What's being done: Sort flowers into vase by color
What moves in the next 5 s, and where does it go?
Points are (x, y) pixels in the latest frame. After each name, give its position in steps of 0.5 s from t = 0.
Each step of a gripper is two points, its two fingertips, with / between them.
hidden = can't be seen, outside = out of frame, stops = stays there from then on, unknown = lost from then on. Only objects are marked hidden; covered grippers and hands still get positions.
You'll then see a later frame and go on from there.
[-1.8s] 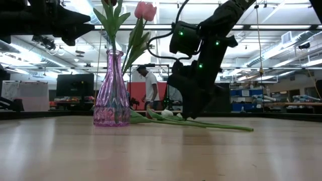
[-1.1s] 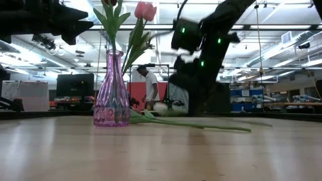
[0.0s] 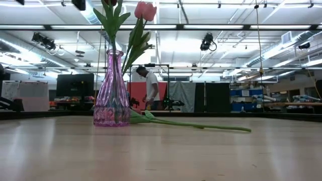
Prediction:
white tulip: hidden (147, 7) (132, 8) (131, 8) (130, 8) (114, 8) (109, 18) (108, 36) (111, 47) (111, 55) (111, 67)
robot's left gripper: outside outside outside outside outside outside outside (118, 27)/(118, 26) (114, 45)/(114, 45) (115, 52)/(115, 52) (117, 72)/(117, 71)
robot's right gripper: outside outside outside outside outside outside outside outside/(169, 5) stops

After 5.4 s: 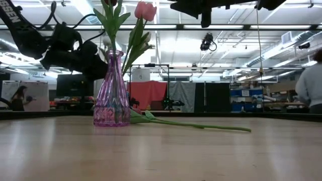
dark red tulip: (162, 120) (162, 120) (162, 120) (162, 120) (167, 120) (186, 108) (196, 74) (201, 48) (185, 19) (189, 9) (174, 6)
robot's left gripper: (116, 75)/(117, 71) (104, 70)/(105, 66) (101, 65)/(101, 59) (102, 62)/(101, 56) (102, 64)/(101, 59) (101, 67)/(100, 61) (103, 59)/(101, 53) (108, 49)/(107, 44) (108, 30)/(107, 25) outside outside
robot's right gripper: outside/(171, 6) (171, 29)/(176, 35) (158, 88)/(164, 90) (153, 114)/(159, 113) (160, 122)/(160, 122) (180, 111)/(180, 111) (189, 73)/(189, 73) (191, 49)/(191, 49) (178, 17)/(178, 17) outside outside

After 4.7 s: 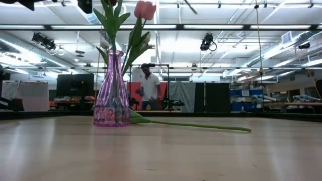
dark red tulip: (190, 6) (166, 6) (135, 14) (120, 18) (118, 22) (116, 30) (114, 46) (112, 53) stops
robot's left gripper: outside outside outside outside outside outside outside outside outside (91, 5)/outside (90, 12)/(84, 2)
robot's right gripper: outside outside outside outside outside outside (96, 11)/(98, 13) (111, 17)/(117, 20) (151, 77)/(155, 79) (153, 110)/(157, 109) (148, 123)/(153, 121)

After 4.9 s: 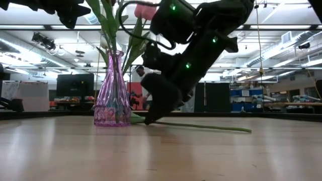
pink tulip: (170, 123) (164, 122) (182, 94) (204, 46) (209, 10) (206, 8) (201, 10) (188, 12) (173, 12) (156, 11) (143, 10)
pink tulip: (129, 53) (129, 53) (129, 53) (130, 42) (134, 18) (134, 18) (125, 22) (128, 19) (114, 43) (89, 84) (68, 117)
robot's left gripper: (91, 11)/(84, 2) (90, 4)/outside (92, 25)/(86, 17) (88, 11)/(81, 2) outside outside outside outside outside outside outside
robot's right gripper: (147, 122)/(151, 119) (157, 125)/(158, 125) (177, 95)/(177, 95) (193, 37)/(193, 37) outside outside outside outside outside outside outside

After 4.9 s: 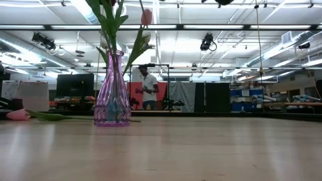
pink tulip: (143, 10) (141, 10) (140, 10) (123, 11) (103, 15) (94, 22) (100, 27) (105, 37) (106, 46) (106, 56) (107, 59)
robot's left gripper: outside outside outside outside outside (97, 6)/(97, 6) (103, 24)/(103, 24) (107, 33)/(107, 32) (114, 43)/(114, 43) (117, 58)/(117, 55) (109, 59)/(109, 55)
robot's right gripper: outside outside outside outside outside outside/(154, 6) (168, 10)/(168, 18) (168, 8)/(169, 16) stops

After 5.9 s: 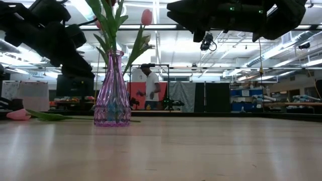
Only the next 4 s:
pink tulip: (107, 60) (107, 60) (107, 59) (108, 61) (110, 63) (112, 65) stops
pink tulip: (68, 117) (68, 117) (68, 117) (67, 112) (65, 105) (82, 67) (93, 33) (96, 10) (99, 9)
teal glass vase: (116, 105) (116, 105) (116, 105) (120, 105) (124, 105) stops
robot's left gripper: (94, 77)/(90, 70) (90, 93)/(87, 89) (81, 107)/(78, 107) (78, 119)/(75, 121) (85, 101)/(85, 101) (90, 79)/(90, 78) (105, 32)/(105, 32) outside (120, 0)/(120, 0)
robot's right gripper: (167, 8)/(168, 15) (167, 8)/(168, 15) (167, 10)/(167, 16) (167, 10)/(168, 16) (167, 10)/(167, 16) (167, 7)/(168, 14) (156, 17)/(158, 21) outside/(163, 4) outside

